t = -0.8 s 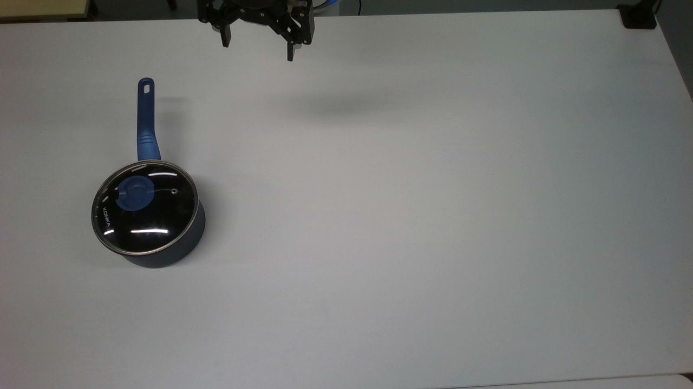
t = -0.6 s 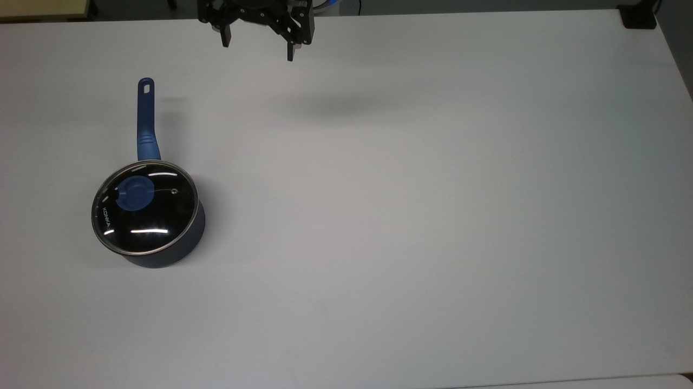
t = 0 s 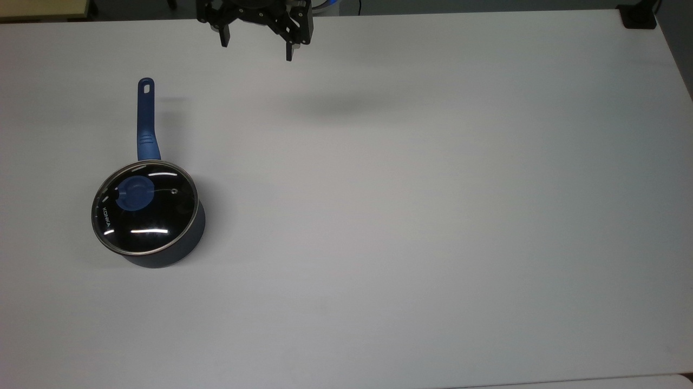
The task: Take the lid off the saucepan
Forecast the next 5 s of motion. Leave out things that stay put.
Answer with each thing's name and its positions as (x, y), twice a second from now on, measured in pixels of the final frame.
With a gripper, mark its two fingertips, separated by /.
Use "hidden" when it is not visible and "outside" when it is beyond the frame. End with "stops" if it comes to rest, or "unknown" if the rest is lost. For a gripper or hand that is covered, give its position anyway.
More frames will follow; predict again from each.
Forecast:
glass lid with blue knob: (144, 206) (144, 206) (144, 206) (144, 206) (144, 206) (145, 209) (151, 201) (206, 172) (275, 155) (304, 156) (302, 157)
gripper: (228, 43)/(286, 56) (190, 49)/(251, 60) (123, 94)/(184, 106) (98, 150)/(156, 162) (110, 184)/(164, 192) (119, 200)/(159, 206) (114, 200)/(148, 205) (183, 172)/(219, 173) (263, 146)/(294, 142) (292, 156)/(318, 151) (285, 156)/(319, 151)

